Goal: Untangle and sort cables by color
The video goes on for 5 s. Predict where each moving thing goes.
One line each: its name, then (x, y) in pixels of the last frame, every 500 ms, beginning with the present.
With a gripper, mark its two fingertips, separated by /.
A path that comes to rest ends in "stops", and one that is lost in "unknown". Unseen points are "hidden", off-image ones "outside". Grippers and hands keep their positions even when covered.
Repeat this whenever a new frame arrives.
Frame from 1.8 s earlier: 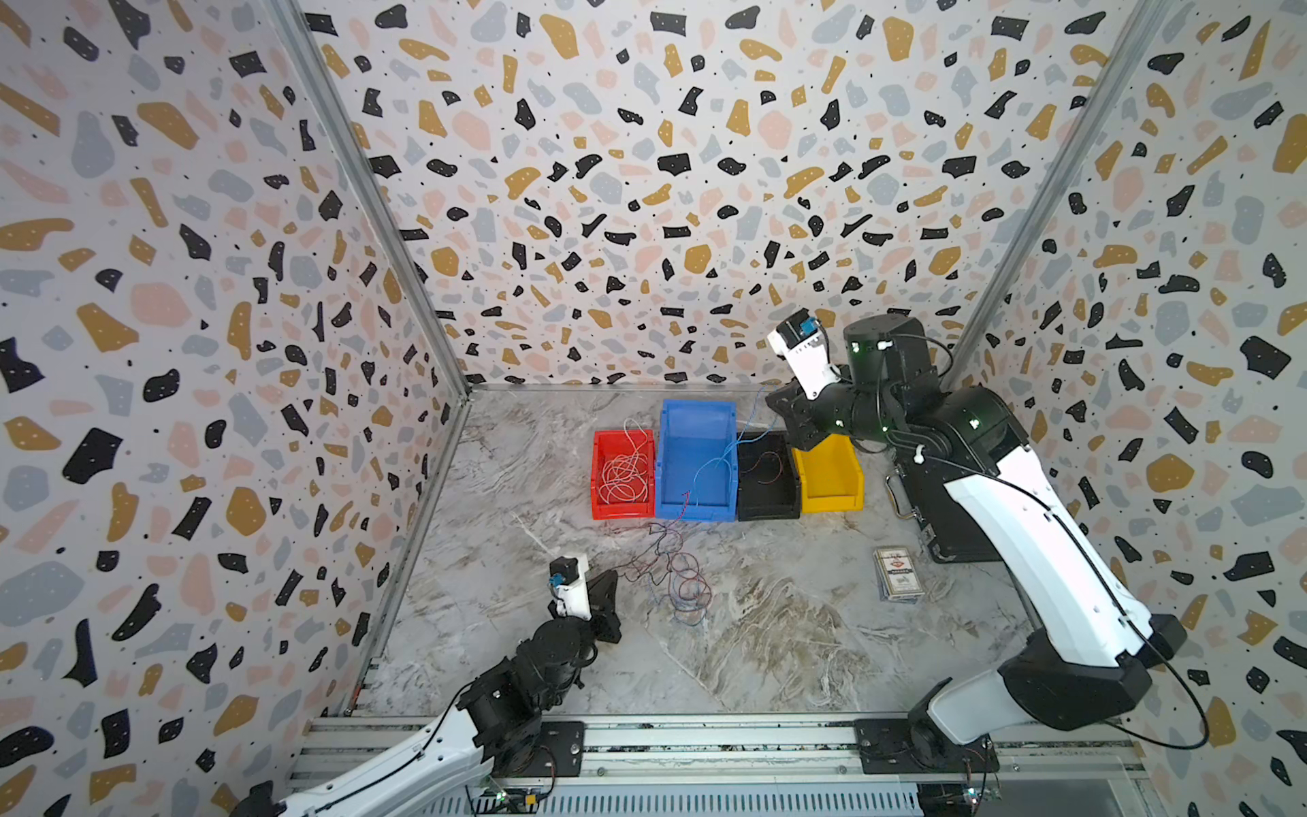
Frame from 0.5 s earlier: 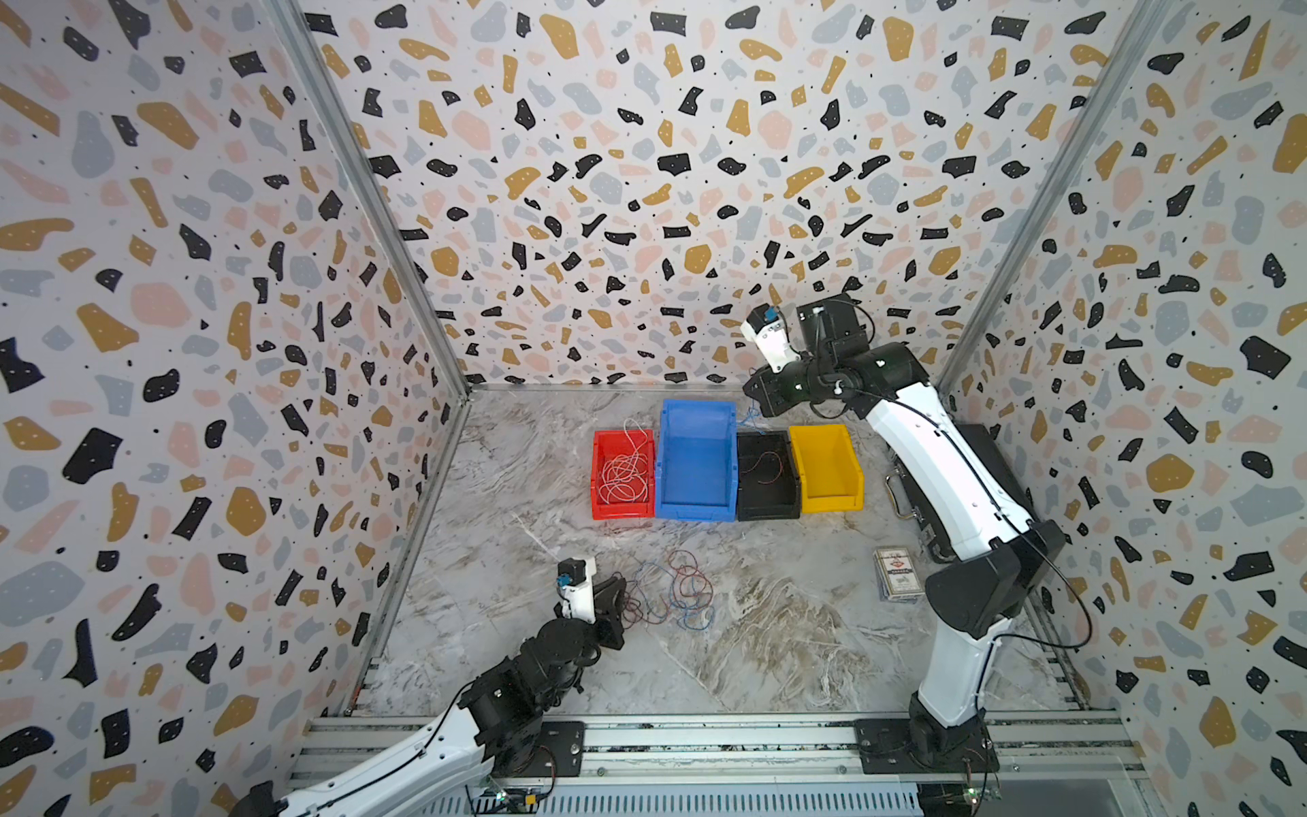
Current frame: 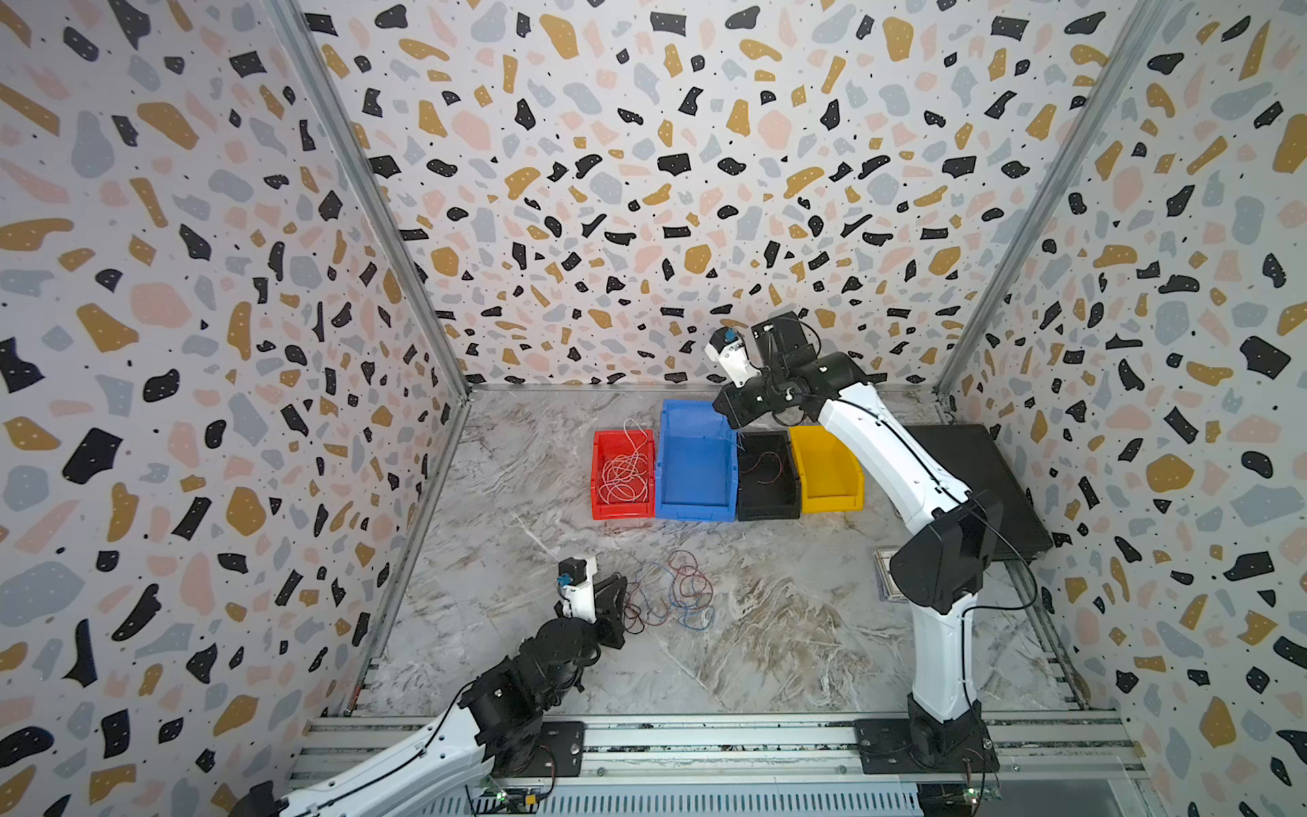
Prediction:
blue cable: (715, 429) (707, 415) (705, 452) (705, 474) (705, 474) (705, 474) hidden hidden hidden (705, 474) (705, 474)
blue cable: (690, 607) (690, 607) (690, 607) (690, 607) (690, 607) (690, 607) (684, 598) (674, 579) (676, 538) (685, 539) (692, 541)
black cable: (637, 607) (637, 607) (637, 607) (637, 607) (634, 607) (631, 607) (633, 605) (638, 597) (656, 556) (663, 564) (666, 571)
red cable: (633, 605) (633, 605) (633, 605) (633, 605) (630, 605) (627, 605) (629, 603) (635, 595) (649, 554) (655, 557) (660, 562)
red cable: (688, 584) (688, 584) (688, 584) (688, 584) (688, 584) (688, 584) (687, 582) (682, 575) (665, 549) stops
robot's left gripper: (617, 579)/(624, 580) (619, 579)/(626, 580) (618, 579)/(629, 581) (611, 575)/(636, 580) (568, 571)/(616, 564) (565, 563)/(607, 554) (564, 562)/(607, 553) (573, 568)/(615, 561) (577, 566)/(621, 560) (633, 548)/(675, 579) (636, 531)/(678, 570)
robot's right gripper: (715, 405)/(717, 404) (711, 380)/(712, 379) (692, 431)/(715, 418) (710, 497)/(743, 471) (678, 577)/(695, 545) (650, 581)/(663, 554) (654, 578)/(659, 568) (660, 518)/(661, 517) (681, 467)/(682, 466) (692, 476)/(693, 474) (698, 491)/(699, 490)

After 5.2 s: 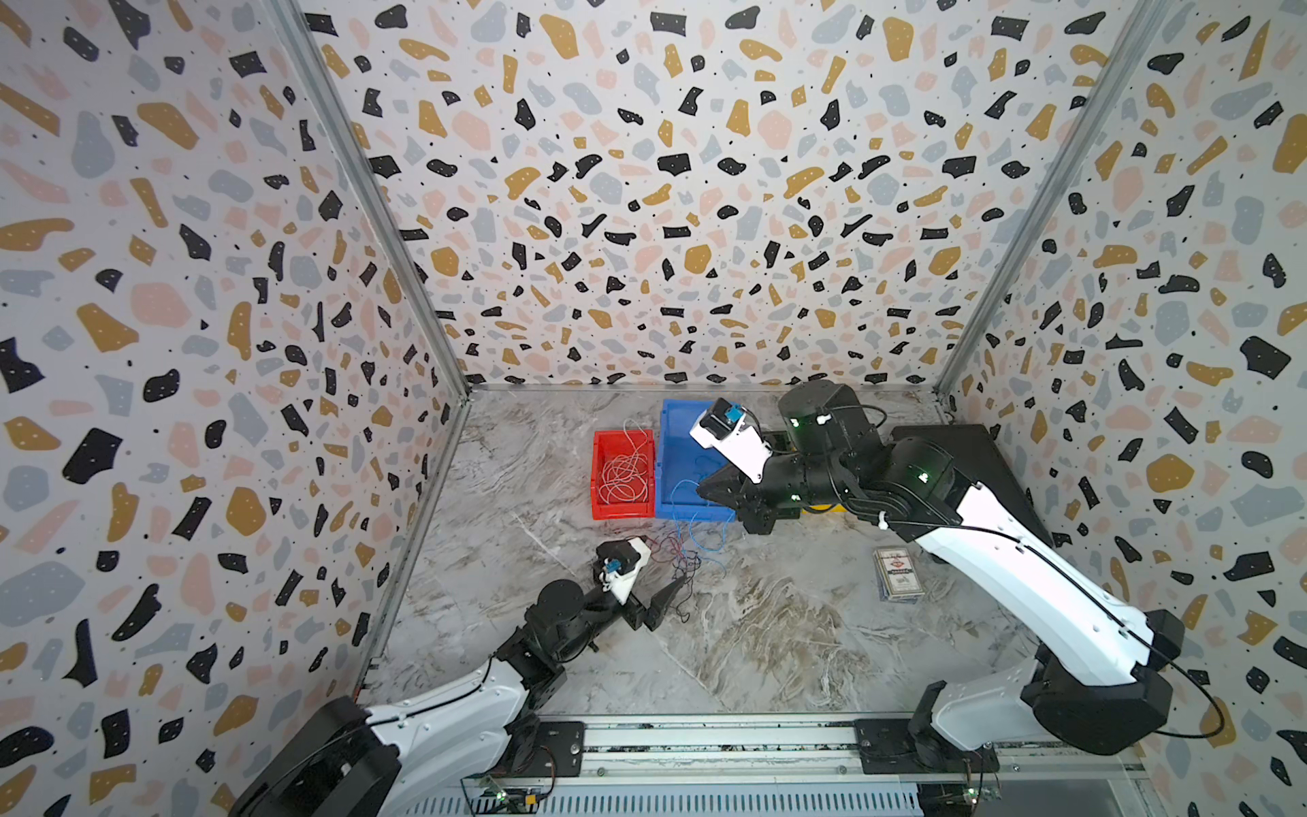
blue cable: (694, 541) (705, 539) (707, 539) (709, 539) (699, 526) (686, 453) (696, 423) (694, 435) (694, 464) (696, 483) (696, 484)
black cable: (666, 572) (670, 576) (671, 576) (674, 579) (679, 586) (680, 594) (680, 598) (680, 600) (680, 600) (672, 587) (667, 577)
red cable: (662, 564) (666, 568) (670, 569) (675, 572) (682, 580) (686, 592) (686, 596) (684, 596) (684, 596) (672, 578) (667, 568)
robot's left gripper: (646, 539)/(682, 578) (651, 532)/(681, 566) (646, 540)/(672, 570) (663, 539)/(686, 571) (684, 556)/(684, 557) (673, 570)/(673, 570) (670, 576)/(670, 576) (667, 576)/(667, 576) (667, 578)/(667, 578) (665, 543)/(665, 543) (659, 541)/(659, 541)
robot's right gripper: (699, 491)/(700, 490) (705, 502)/(706, 500) (708, 503)/(709, 502) (709, 506)/(709, 505) (707, 502)/(708, 500) (682, 409)/(684, 407) (704, 364)/(706, 363) (699, 385)/(700, 384) (699, 419)/(716, 409) (715, 474)/(751, 452) (704, 595)/(729, 564)

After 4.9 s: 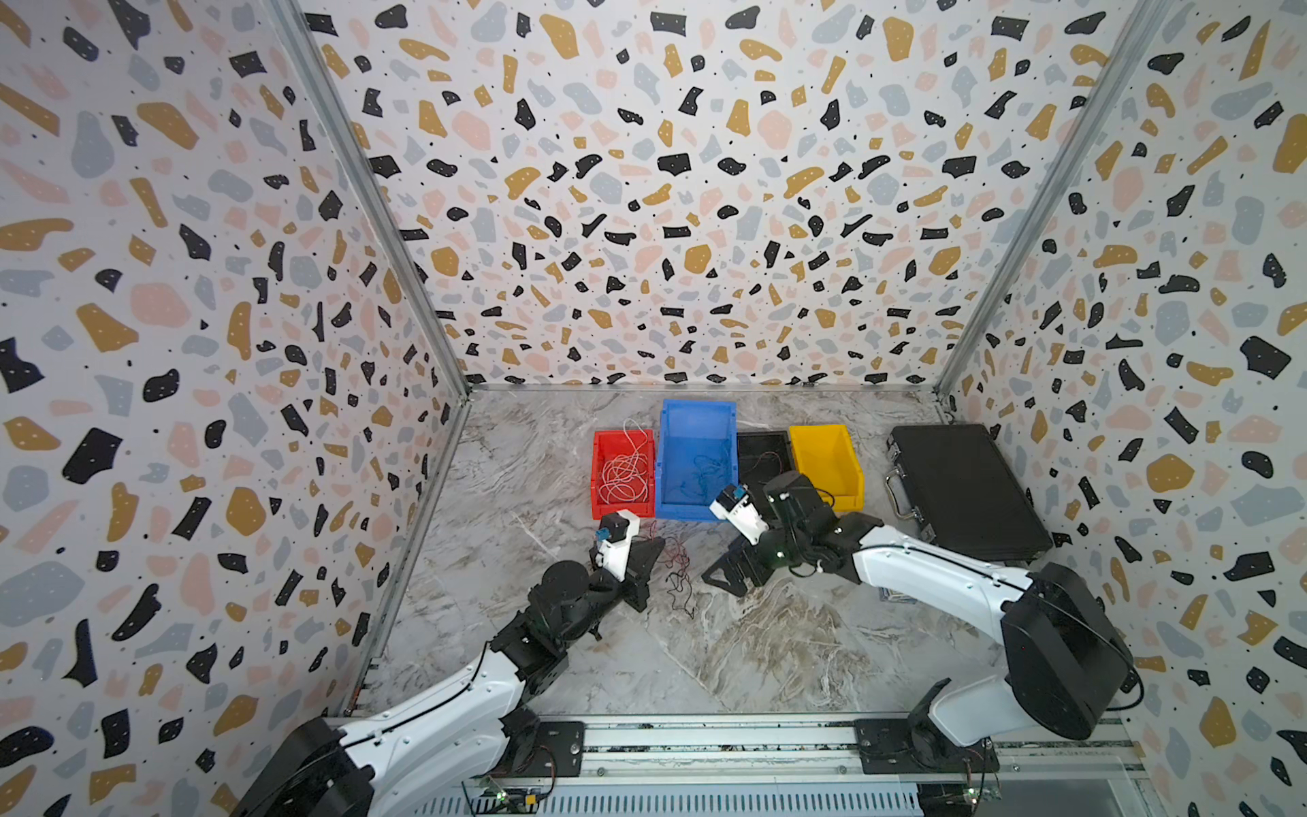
black cable: (670, 578) (658, 572) (659, 573) (660, 574) (659, 574) (658, 574) (674, 567) (702, 556) (739, 533) (786, 486) (776, 511)
red cable: (670, 570) (653, 562) (653, 560) (653, 558) (653, 558) (652, 559) (653, 558) (656, 555) (658, 551) (651, 554) (715, 584)
robot's left gripper: (661, 541)/(661, 541) (645, 535)/(645, 535) (637, 537)/(637, 537) (629, 542)/(629, 542) (628, 539)/(628, 539) (632, 542)/(632, 542) (631, 540)/(631, 540) (631, 543)/(631, 543) (629, 547)/(629, 547) (622, 545)/(622, 545) (706, 555)/(706, 555)
robot's right gripper: (703, 576)/(730, 548) (671, 603)/(695, 574) (664, 581)/(676, 570) (711, 565)/(722, 554) (690, 616)/(713, 588) (662, 597)/(682, 571) (680, 587)/(685, 582) (751, 541)/(753, 539) (834, 499)/(836, 498) (867, 448)/(869, 447) (812, 448)/(814, 447)

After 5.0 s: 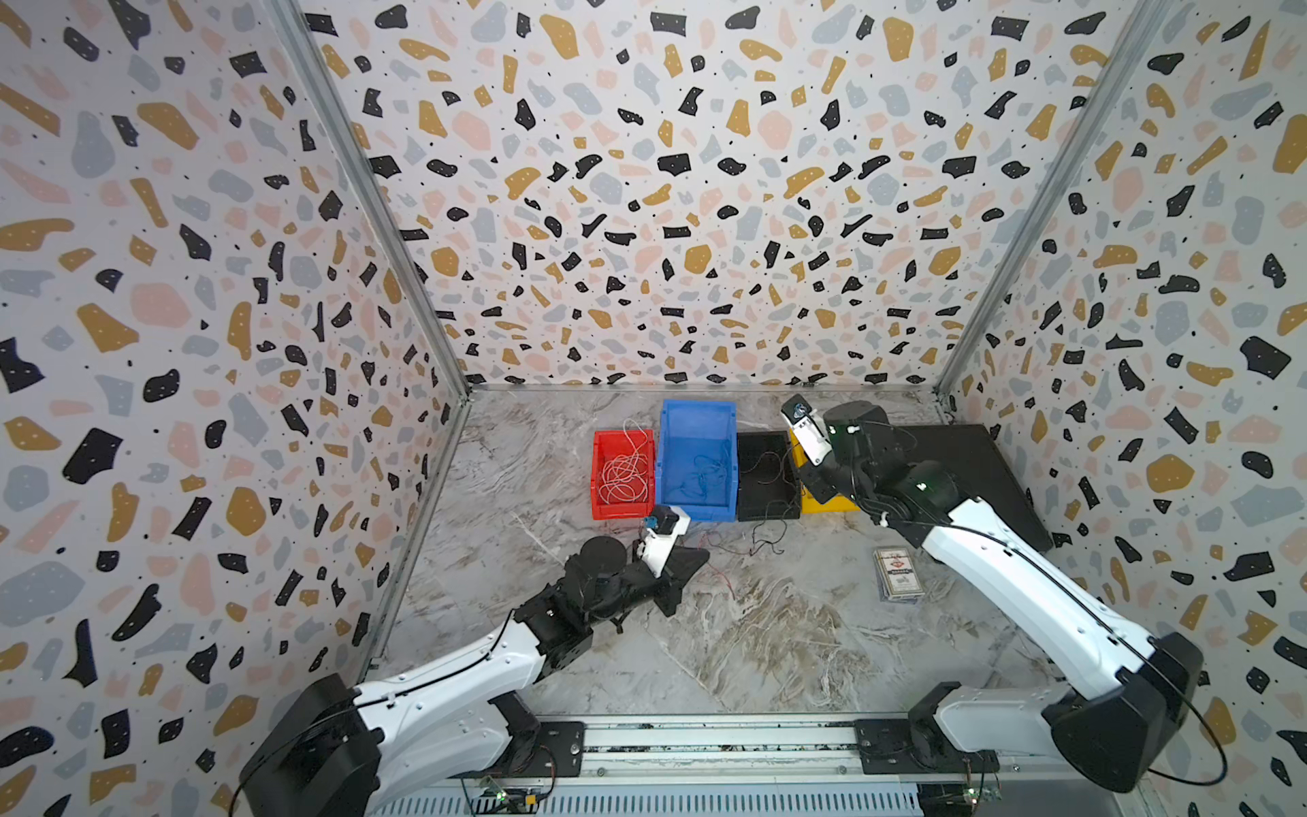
black cable: (776, 511) (791, 500) (798, 506) (792, 536) (786, 566) (797, 572) (807, 579) stops
red cable: (715, 584) (725, 596) (735, 599) (743, 589) (752, 580) (757, 582) (763, 584) (766, 583) (768, 582) (768, 582) (771, 568)
robot's left gripper: (706, 555)/(706, 555) (726, 575)/(726, 575) (711, 568)/(713, 570) (657, 564)/(699, 591) (722, 569)/(746, 612) (755, 552)/(761, 609) (756, 561)/(746, 610) (770, 552)/(763, 581) (770, 551)/(762, 579) (770, 558)/(766, 575) (767, 563)/(766, 563)
robot's right gripper: (812, 448)/(814, 447) (831, 445)/(833, 444) (824, 465)/(826, 465) (812, 535)/(814, 534) (820, 541)/(822, 540) (828, 549)/(830, 548) (831, 568)/(833, 567) stops

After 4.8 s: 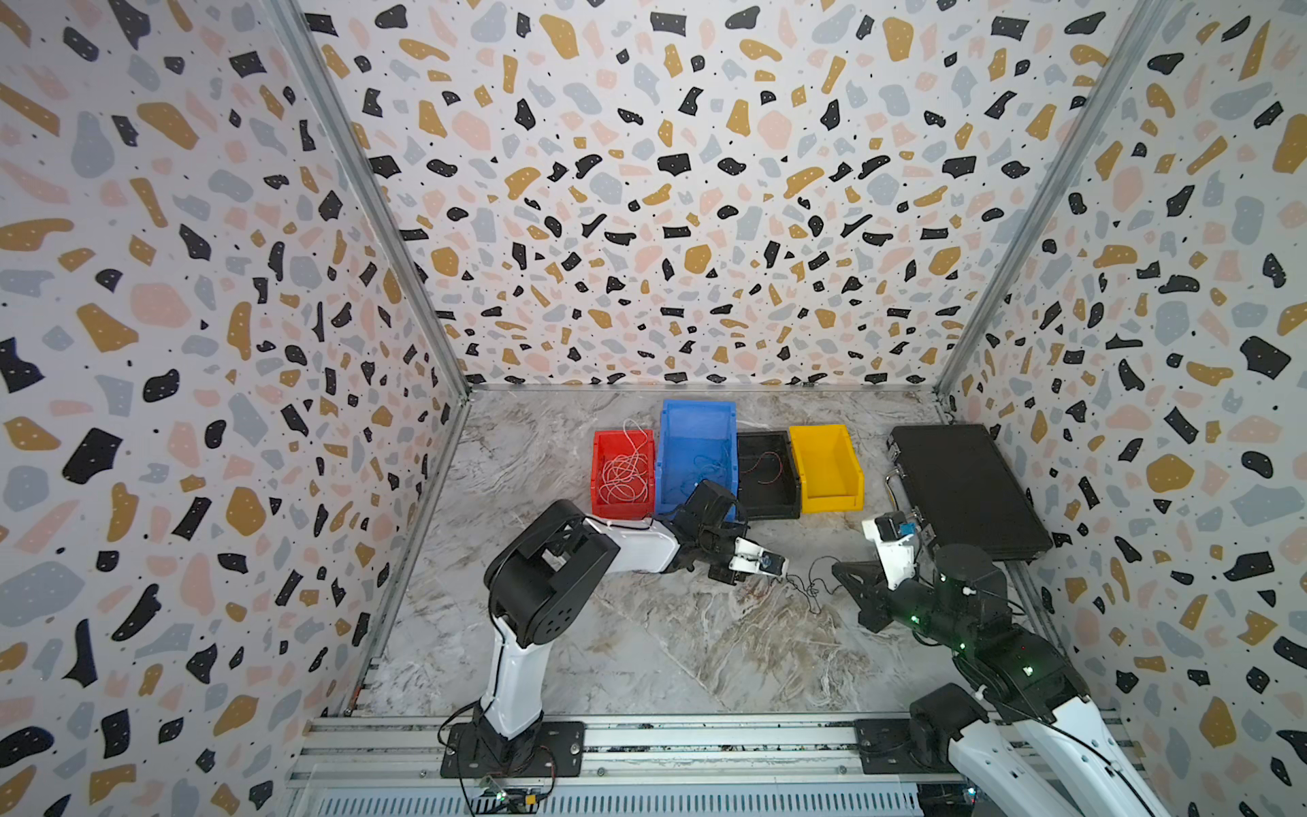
black cable: (809, 580) (805, 572) (803, 574) (799, 578) (792, 580) (811, 578) (856, 580) (878, 582) (854, 524) (824, 461) (821, 445)
red cable: (768, 582) (776, 548) (773, 523) (764, 497) (747, 462) (754, 419) (753, 422) (762, 450) (764, 463) (764, 471) (764, 474)
robot's left gripper: (768, 562)/(766, 569) (765, 536)/(765, 536) (761, 498)/(761, 498) (738, 445)/(738, 445) (720, 397)/(720, 397) (734, 358)/(734, 358) (727, 357)/(727, 357) (751, 392)/(751, 392) (767, 429)/(767, 429) (764, 441)/(764, 441) (760, 441)/(767, 449)
robot's right gripper: (833, 569)/(834, 568) (832, 571)/(833, 570) (829, 566)/(830, 565) (815, 584)/(817, 583) (821, 586)/(822, 585) (833, 579)/(834, 578) (903, 571)/(905, 569) (915, 512)/(918, 511) (861, 449)/(864, 448) (852, 406)/(854, 406) (842, 402)/(844, 402)

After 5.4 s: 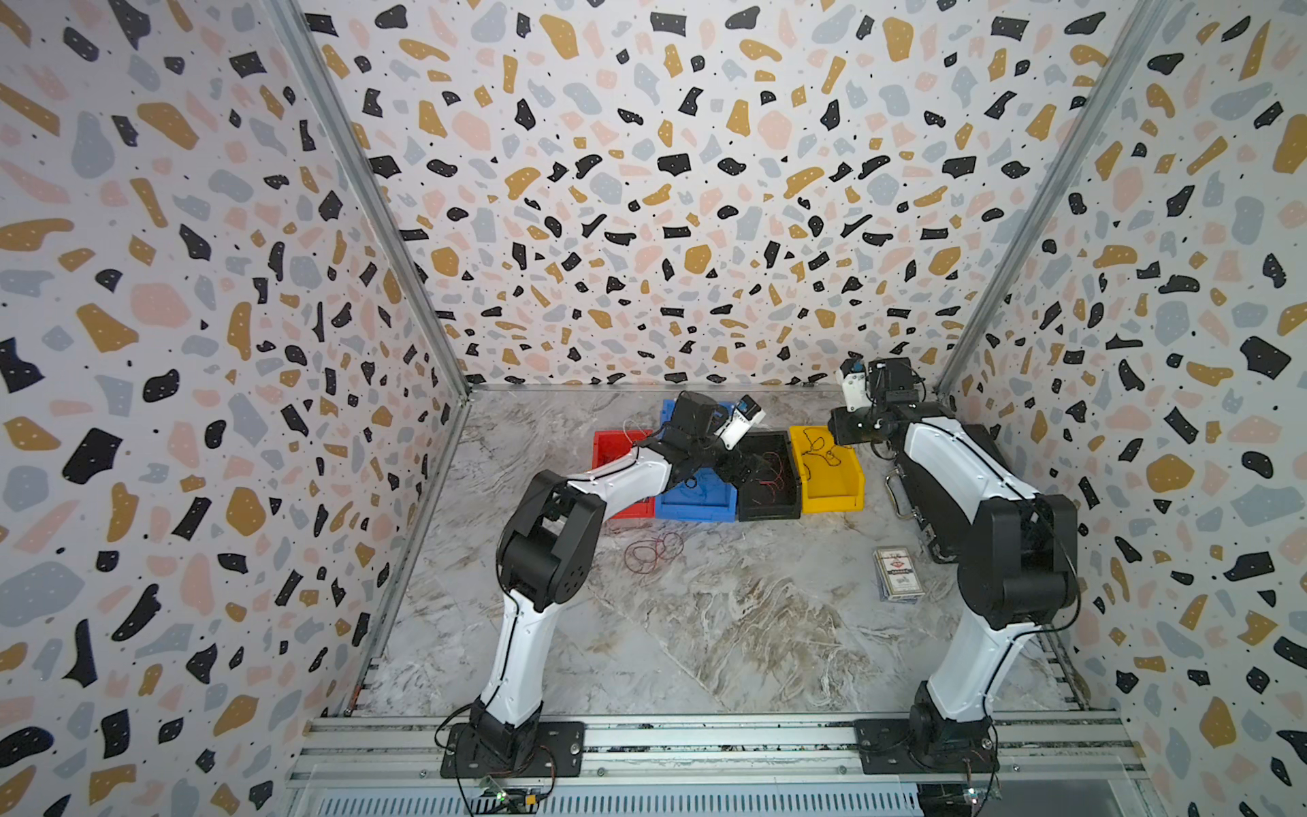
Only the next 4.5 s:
red cable: (653, 549) (653, 550) (649, 554) (651, 553) (658, 551) (658, 551) hidden hidden (762, 484) (764, 484)
red bin: (623, 472) (620, 471) (611, 470) (611, 470) (611, 470) (611, 470) (611, 470) (611, 470) (596, 466) (596, 466)
robot's left gripper: (742, 435)/(770, 466) (657, 480)/(696, 499) (640, 507)/(681, 525) (636, 546)/(672, 560) (653, 543)/(671, 550) (680, 554)/(680, 554) (755, 492)/(756, 493) (783, 468)/(783, 468) (747, 445)/(788, 463) (699, 441)/(746, 460)
robot's right gripper: (828, 424)/(840, 423) (813, 433)/(844, 430) (791, 442)/(816, 438) (792, 463)/(814, 457) (804, 487)/(825, 479) (808, 495)/(829, 487) (823, 506)/(846, 497) stops

